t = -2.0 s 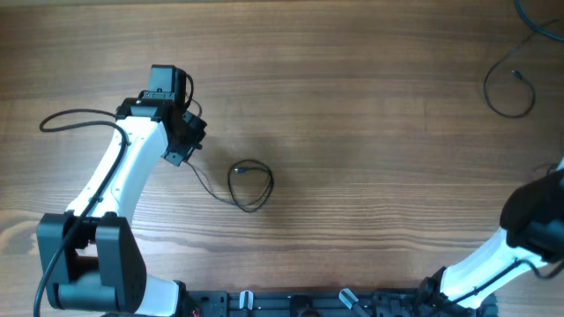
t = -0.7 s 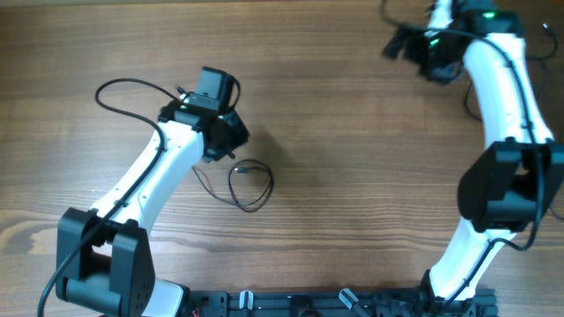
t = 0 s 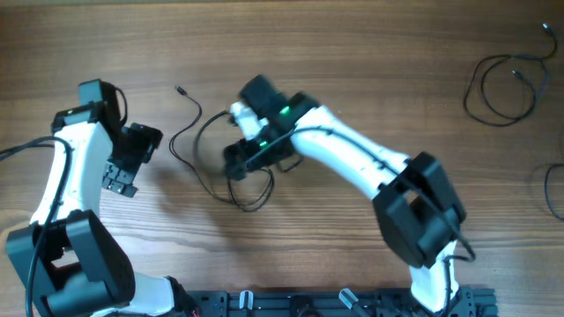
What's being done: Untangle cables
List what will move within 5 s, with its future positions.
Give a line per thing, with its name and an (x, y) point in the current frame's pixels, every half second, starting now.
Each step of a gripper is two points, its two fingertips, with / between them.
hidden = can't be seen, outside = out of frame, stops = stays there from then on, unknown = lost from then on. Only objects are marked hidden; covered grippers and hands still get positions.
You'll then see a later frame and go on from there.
short black USB cable: (226, 164) (226, 164) (236, 153) (305, 130) (313, 154) (312, 179) (312, 180) (310, 184) (338, 135) (395, 42) (412, 48)
robot's left gripper: (137, 188)/(156, 150) (128, 187)/(143, 147) stops
robot's right gripper: (222, 175)/(256, 158) (182, 187)/(205, 162) (239, 164)/(239, 164) (292, 84)/(293, 84) (301, 120)/(317, 120) (284, 133)/(328, 135) (278, 177)/(317, 173) (281, 186)/(297, 184) (326, 118)/(327, 117) (394, 24)/(394, 24) (386, 57)/(422, 49)

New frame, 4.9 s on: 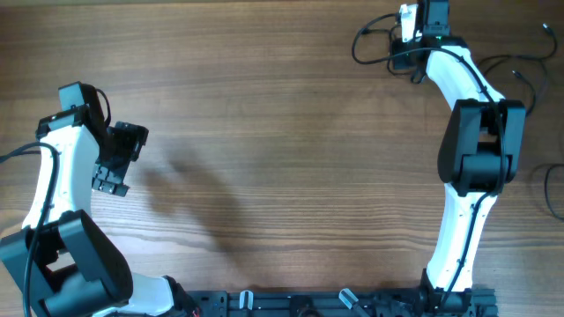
robot's right gripper: (394, 52)/(415, 47) (430, 7)/(485, 3) (465, 122)/(536, 122) (478, 220)/(555, 221) (431, 159)/(494, 149) (408, 154)/(457, 148) (412, 160)/(455, 165) (411, 160)/(455, 165) (404, 164)/(452, 162) stops

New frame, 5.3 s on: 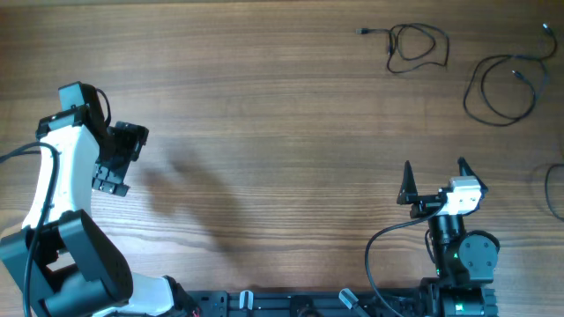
robot's left gripper: (128, 187)/(144, 147) (127, 181)/(142, 140) (166, 145)/(195, 116) (162, 177)/(204, 171) (163, 225)/(206, 226) (149, 213)/(195, 220) (167, 170)/(207, 173) (163, 167)/(206, 170) stops

